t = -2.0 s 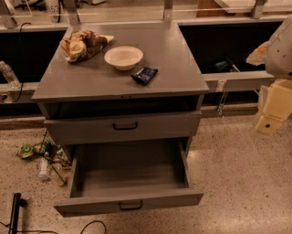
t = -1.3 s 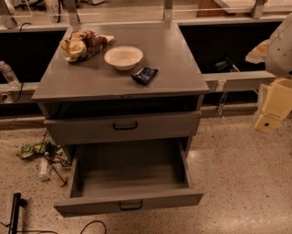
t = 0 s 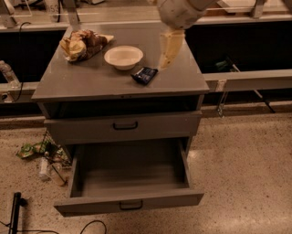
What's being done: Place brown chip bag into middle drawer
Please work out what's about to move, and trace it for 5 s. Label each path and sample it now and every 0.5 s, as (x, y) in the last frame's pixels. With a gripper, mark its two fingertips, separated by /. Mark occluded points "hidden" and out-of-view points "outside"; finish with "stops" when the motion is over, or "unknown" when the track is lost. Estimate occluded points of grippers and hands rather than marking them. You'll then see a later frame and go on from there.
robot gripper with yellow fingers: (147, 0)/(161, 69) (126, 3)/(153, 73) (108, 4)/(139, 71) (92, 4)/(124, 64) (81, 2)/(112, 60) (72, 0)/(104, 58) (67, 0)/(97, 57) (59, 6)/(88, 58) (63, 19)/(84, 56) (66, 30)/(79, 54) (67, 39)/(73, 52)

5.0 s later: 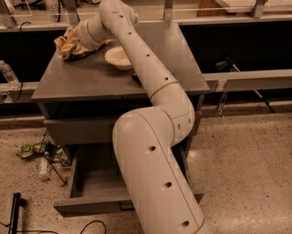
brown chip bag: (81, 45) (76, 44) (68, 45) (66, 43) (65, 41) (62, 40) (57, 41) (44, 60) (40, 100) (46, 135) (61, 142)
robot gripper with yellow fingers: (67, 39)/(73, 52) (59, 40)/(62, 48) (47, 37)/(50, 42) (48, 26)/(51, 32) (49, 15)/(51, 21) (47, 8)/(49, 14) (40, 6)/(42, 14) (16, 18)/(19, 27) (14, 61)/(17, 70) (25, 104)/(27, 113) (40, 116)/(42, 123)

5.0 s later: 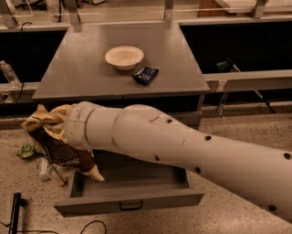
brown chip bag: (61, 142) (93, 148) (116, 156) (119, 156) (122, 153) (125, 159) (127, 165) (128, 166) (128, 170) (112, 184) (112, 184)
robot gripper with yellow fingers: (40, 116)/(42, 123) (80, 122)/(82, 130) (108, 132)/(109, 138) (110, 132)/(112, 139) (115, 132)/(117, 138) (118, 140)/(120, 146) (122, 149)/(124, 154) (124, 150)/(125, 156) (136, 142)/(127, 165) (146, 139)/(129, 171) (142, 153)/(133, 166)

